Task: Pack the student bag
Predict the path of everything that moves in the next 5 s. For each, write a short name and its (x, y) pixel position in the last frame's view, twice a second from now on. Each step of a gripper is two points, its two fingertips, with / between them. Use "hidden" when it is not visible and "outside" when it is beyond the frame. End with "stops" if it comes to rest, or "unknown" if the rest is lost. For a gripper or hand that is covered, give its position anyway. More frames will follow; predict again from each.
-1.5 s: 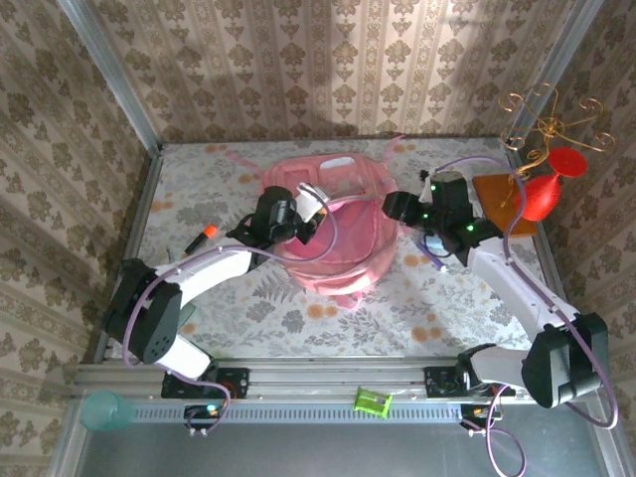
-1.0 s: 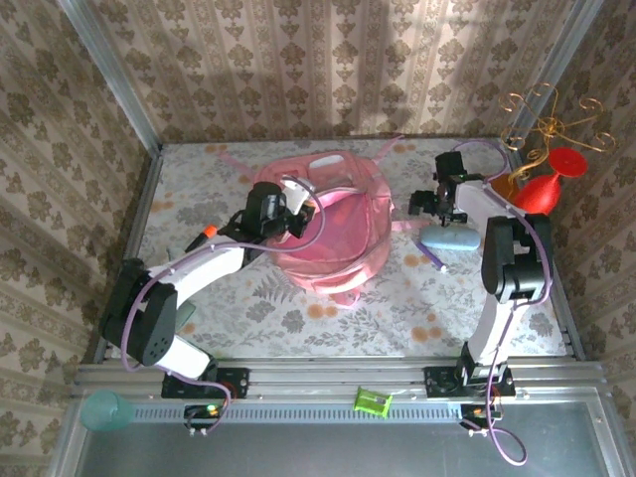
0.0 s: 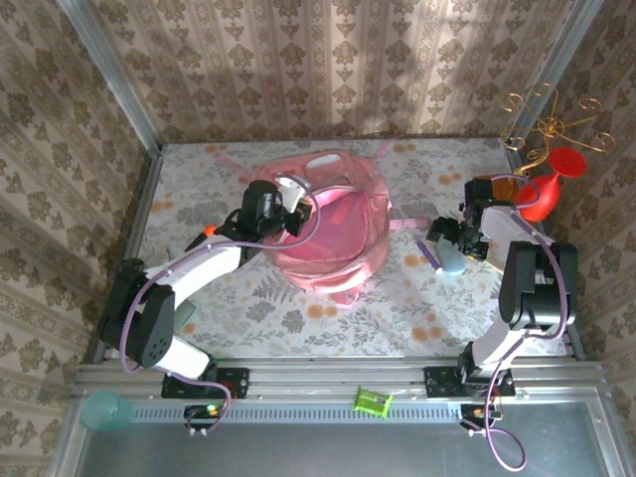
pink backpack: (322, 220) (321, 220) (320, 220) (320, 221) (319, 222) (318, 222) (315, 224) (311, 225) stops
light blue glasses case: (447, 249) (439, 236) (431, 223) (411, 215) (373, 212) (334, 210) hidden hidden hidden hidden hidden
grey-green wallet: (179, 314) (179, 314) (179, 314) (179, 314) (179, 314) (179, 314) (179, 314) (179, 314) (179, 314) (180, 310) (196, 303)
robot's left gripper: (307, 202)/(309, 203) (305, 203)/(308, 204) (306, 203)/(309, 205) (307, 194)/(309, 195) (311, 190)/(314, 192) (309, 187)/(311, 188) (280, 217)/(310, 225) (206, 271)/(240, 257) (161, 310)/(188, 282) (169, 321)/(191, 297) (184, 311)/(200, 294)
robot's right gripper: (434, 242)/(466, 255) (430, 245)/(459, 253) (439, 240)/(458, 243) (362, 222)/(379, 225) (329, 214)/(343, 224) (326, 207)/(348, 222) (351, 229)/(378, 231) (359, 251)/(387, 249) (366, 249)/(394, 248) (375, 247)/(401, 249) (374, 247)/(401, 249)

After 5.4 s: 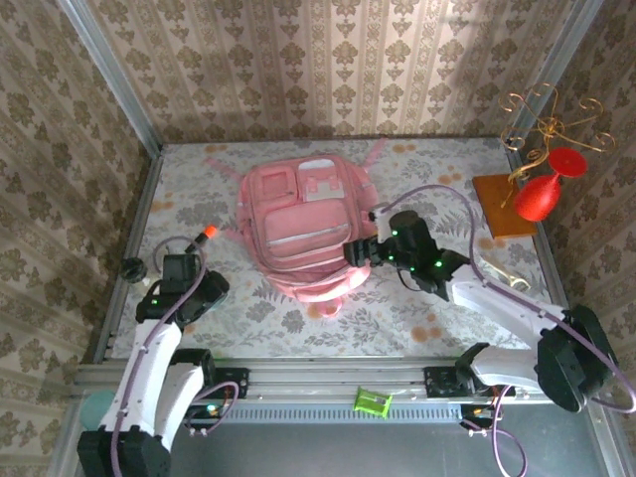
pink backpack: (309, 226) (309, 225) (309, 223) (308, 223) (308, 228) (310, 232) (313, 232) (322, 230) (326, 228) (326, 223) (328, 221)
grey-green wallet: (211, 296) (229, 260) (231, 256) (247, 253) (269, 249) (282, 236) (286, 231) hidden hidden hidden hidden
robot's left gripper: (204, 299)/(220, 284) (224, 273)/(241, 266) (229, 273)/(245, 267) (243, 271)/(258, 267) (267, 265)/(280, 260) (277, 241)/(295, 227) (270, 242)/(295, 228) (222, 259)/(244, 245) (263, 200)/(284, 194) (287, 210)/(302, 209) (294, 231)/(311, 232)
robot's right gripper: (347, 246)/(373, 236) (331, 263)/(342, 230) (327, 264)/(327, 239) (320, 242)/(321, 240) (312, 212)/(313, 212) (317, 207)/(317, 207) (326, 202)/(326, 202) (344, 230)/(348, 224) (361, 253)/(380, 246) (364, 232)/(380, 234) (366, 191)/(384, 192)

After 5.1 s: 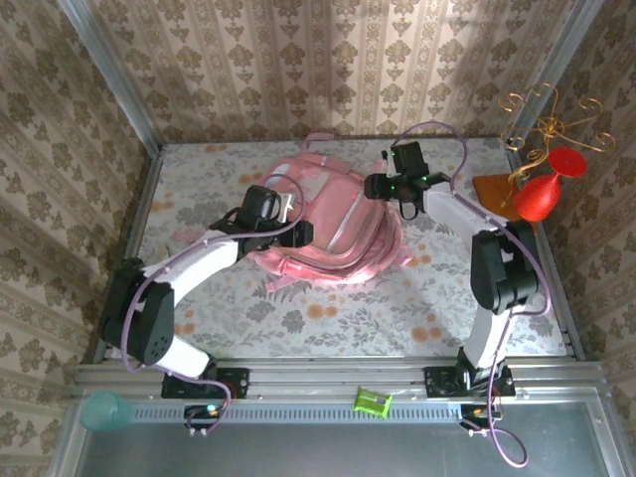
robot's left gripper: (292, 231)/(311, 232) (259, 219)/(282, 218) (262, 241)/(284, 241) (247, 241)/(269, 237) (243, 238)/(264, 231) (243, 236)/(264, 230) (244, 236)/(265, 230) (245, 235)/(266, 229) (248, 238)/(269, 234) (252, 228)/(273, 236) (276, 233)/(285, 253)
robot's right gripper: (369, 189)/(388, 189) (344, 249)/(365, 242) (313, 277)/(332, 272) (279, 279)/(291, 277) (277, 271)/(286, 272) (277, 264)/(285, 265) (276, 257)/(283, 259) (282, 255)/(285, 257) (289, 259)/(289, 259) (298, 259)/(299, 259) (304, 257)/(304, 258)

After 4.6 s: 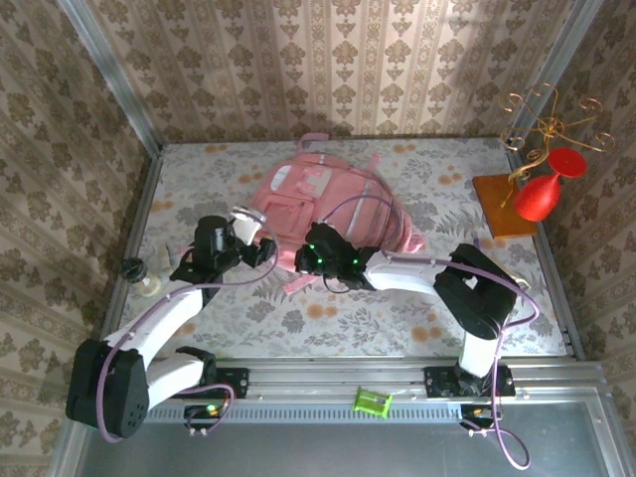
robot's left gripper: (255, 224)/(274, 236) (282, 234)/(288, 254) (291, 239)/(292, 244) (288, 240)/(288, 240) (288, 240)/(288, 241) (288, 240)/(288, 240) (288, 239)/(288, 240) (290, 241)/(290, 242) (291, 241)/(291, 241) (285, 228)/(288, 251) (328, 244)/(326, 270)
robot's right gripper: (300, 259)/(300, 259) (304, 258)/(304, 258) (310, 258)/(311, 258) (332, 255)/(332, 255) (294, 263)/(305, 263) (292, 257)/(302, 259) (297, 251)/(301, 252) (316, 256)/(316, 256) (348, 256)/(349, 256) (359, 260)/(360, 260) (347, 264)/(347, 264)

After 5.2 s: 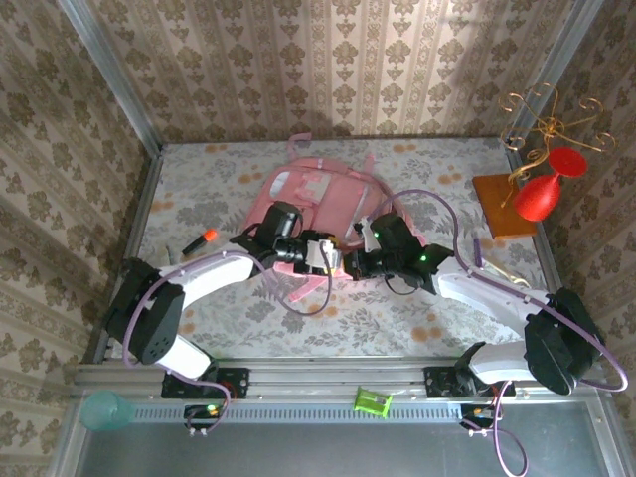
pink backpack: (331, 219) (329, 220) (321, 217) (314, 215) (306, 213) (310, 213) (312, 213) (314, 216) (317, 219) (313, 220) (312, 223)
robot's left gripper: (338, 246)/(336, 265) (336, 254)/(336, 254) (334, 252)/(334, 253) (314, 250)/(314, 251) (305, 249)/(305, 250) (309, 250)/(310, 251) (313, 250)/(313, 251) (313, 250)/(313, 251) (317, 254)/(317, 254) (311, 248)/(310, 257) (335, 252)/(333, 278)
robot's right gripper: (344, 266)/(344, 266) (348, 263)/(349, 263) (356, 262)/(357, 262) (387, 257)/(387, 257) (345, 268)/(355, 265) (319, 270)/(330, 268) (321, 261)/(329, 260) (327, 258)/(327, 258) (353, 262)/(354, 262) (372, 253)/(372, 253) (356, 271)/(356, 270)

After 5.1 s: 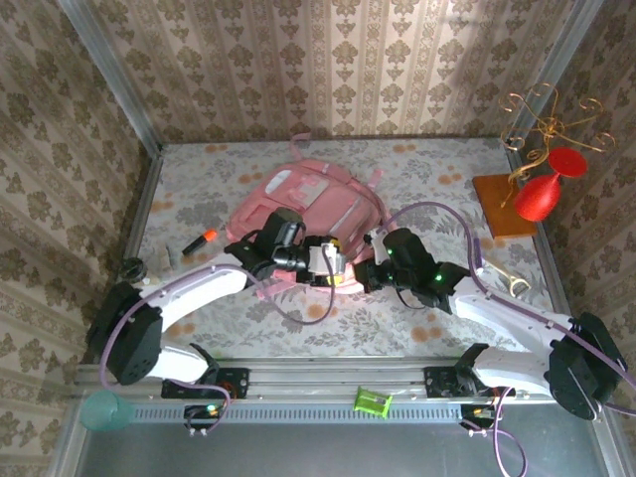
pink backpack: (312, 224) (312, 224) (312, 225) (312, 227) (316, 228) (321, 228) (324, 229) (325, 229) (320, 231) (317, 232) (313, 232)
robot's left gripper: (341, 251)/(340, 276) (345, 256)/(344, 267) (340, 261)/(340, 263) (329, 261)/(329, 263) (305, 257)/(306, 263) (329, 249)/(332, 273) (343, 248)/(344, 263) (341, 255)/(341, 256) (322, 255)/(322, 255) (312, 256)/(312, 257) (310, 258)/(310, 259)
robot's right gripper: (354, 270)/(355, 270) (356, 271)/(356, 271) (359, 266)/(360, 266) (370, 257)/(370, 257) (381, 247)/(381, 247) (369, 255)/(369, 255) (366, 257)/(367, 257) (366, 257)/(366, 257) (368, 253)/(368, 253) (374, 237)/(375, 237) (374, 220)/(374, 220)

